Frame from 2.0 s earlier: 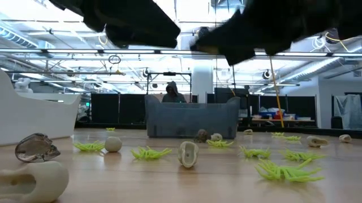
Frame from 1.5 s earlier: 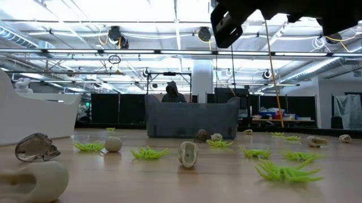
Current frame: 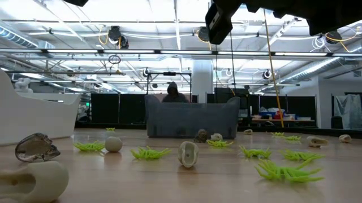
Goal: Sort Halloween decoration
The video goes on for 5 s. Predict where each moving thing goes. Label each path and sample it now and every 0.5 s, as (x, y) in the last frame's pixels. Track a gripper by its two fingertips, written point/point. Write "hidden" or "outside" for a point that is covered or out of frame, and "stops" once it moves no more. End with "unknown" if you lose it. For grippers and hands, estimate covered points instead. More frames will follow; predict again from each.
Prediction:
green toy spider: (288, 171) (288, 171) (288, 171) (301, 114) hidden hidden hidden hidden hidden hidden hidden
robot's right gripper: outside outside outside outside/(174, 10) outside/(260, 10) outside/(322, 3) outside outside outside outside outside

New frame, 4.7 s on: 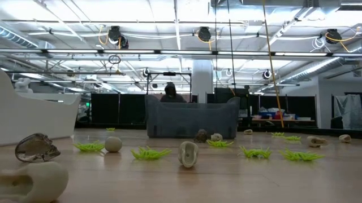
robot's right gripper: outside outside outside outside outside outside outside outside outside (287, 96)/(277, 94) (86, 130)/(87, 128)

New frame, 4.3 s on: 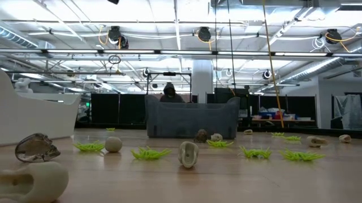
robot's left gripper: outside outside outside outside outside outside outside outside (78, 29)/(53, 5) (67, 92)/(42, 85) (60, 136)/(42, 142)
robot's right gripper: outside (132, 123)/(131, 120) (42, 85)/(45, 85) (39, 35)/(42, 37) (53, 58)/(56, 59) (51, 70)/(67, 77) (104, 25)/(112, 35) outside outside/(243, 5) (268, 23)/(240, 31) (253, 11)/(229, 21)

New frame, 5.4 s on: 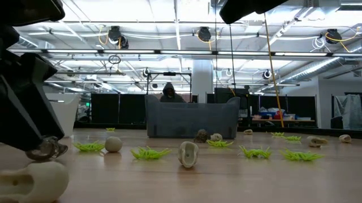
smoky translucent skull: (45, 147) (57, 137) (68, 127) (78, 116) (85, 107) (92, 97) (107, 80) (137, 58) (177, 58) (184, 91) (180, 131)
robot's left gripper: (60, 138)/(42, 143) (62, 149)/(45, 156) (64, 148)/(58, 150) (87, 106)/(81, 107) (98, 93)/(88, 98) (100, 90)/(88, 99) (104, 86)/(93, 94) (142, 57)/(136, 62) (180, 54)/(180, 58) (189, 78)/(189, 79) (179, 88)/(182, 90)
robot's right gripper: (253, 11)/(229, 21) (253, 12)/(229, 21) (254, 12)/(229, 21) (255, 14)/(230, 23) (255, 15)/(231, 23) (256, 17)/(232, 25) (257, 18)/(232, 25) (257, 18)/(232, 26) (263, 23)/(237, 29) (304, 64)/(278, 59) (289, 73)/(271, 67)

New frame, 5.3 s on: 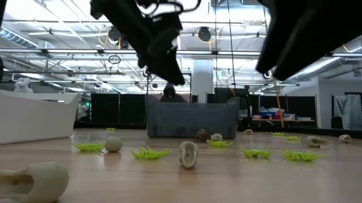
green toy spider: (256, 153) (256, 153) (256, 153) (256, 153) (256, 153) (256, 153) (256, 153) (253, 153) (250, 153) stops
green toy spider: (219, 144) (219, 144) (219, 144) (219, 144) (219, 144) (219, 144) (217, 144) (231, 146) (245, 148) (259, 151) (257, 151)
robot's left gripper: (177, 84)/(182, 83) (165, 48)/(168, 46) (143, 3)/outside outside outside outside outside outside outside outside outside
robot's right gripper: (273, 79)/(260, 73) (249, 112)/(244, 102) (234, 130)/(233, 124) (234, 151)/(234, 143) (230, 143)/(232, 137) (227, 144)/(228, 136) (225, 151)/(225, 148) (230, 144)/(230, 144) (257, 68)/(257, 68) (276, 110)/(273, 110) (273, 159)/(262, 149)

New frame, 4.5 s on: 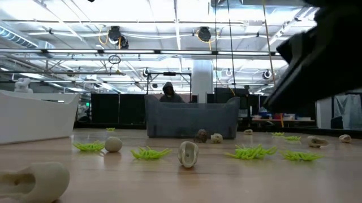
green toy spider: (247, 153) (247, 153) (237, 154) (225, 154) stops
green toy spider: (259, 151) (257, 151) (256, 102) (256, 40) hidden hidden hidden hidden hidden hidden hidden
green toy spider: (301, 156) (302, 156) (299, 154) (294, 152) stops
robot's right gripper: (276, 110)/(273, 110) (273, 159)/(262, 149) (263, 156)/(263, 155) (268, 67)/(268, 67) outside outside outside outside outside outside outside

